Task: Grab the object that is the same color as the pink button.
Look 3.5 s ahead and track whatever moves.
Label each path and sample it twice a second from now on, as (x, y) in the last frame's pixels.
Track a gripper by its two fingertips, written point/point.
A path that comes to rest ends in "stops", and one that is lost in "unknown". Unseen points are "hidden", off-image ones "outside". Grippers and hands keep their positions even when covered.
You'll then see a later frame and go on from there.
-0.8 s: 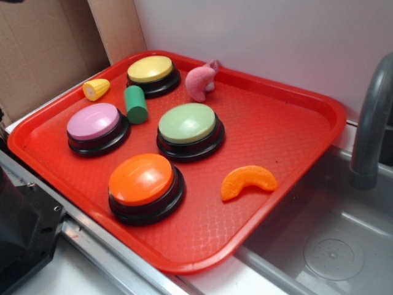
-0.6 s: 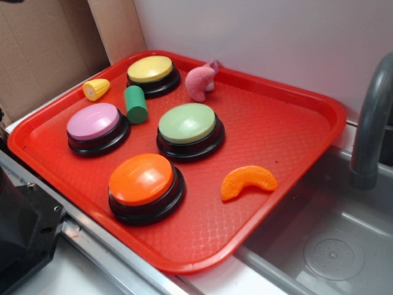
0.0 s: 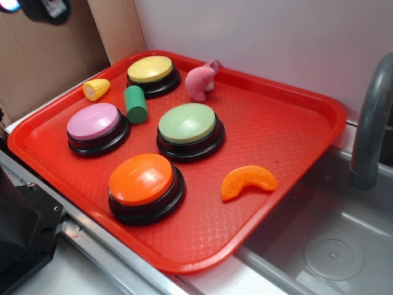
pink plush toy: (201, 81) (201, 81) (201, 81) (201, 81) (206, 82) (209, 83) (173, 49) (121, 29)
robot's right gripper: (17, 0)/(56, 7) (86, 21)/(130, 26) (140, 43)/(182, 50) (182, 58)/(221, 69) (199, 67)/(231, 78) (200, 72)/(221, 79) (170, 43)/(191, 46) (109, 18)/(131, 17)

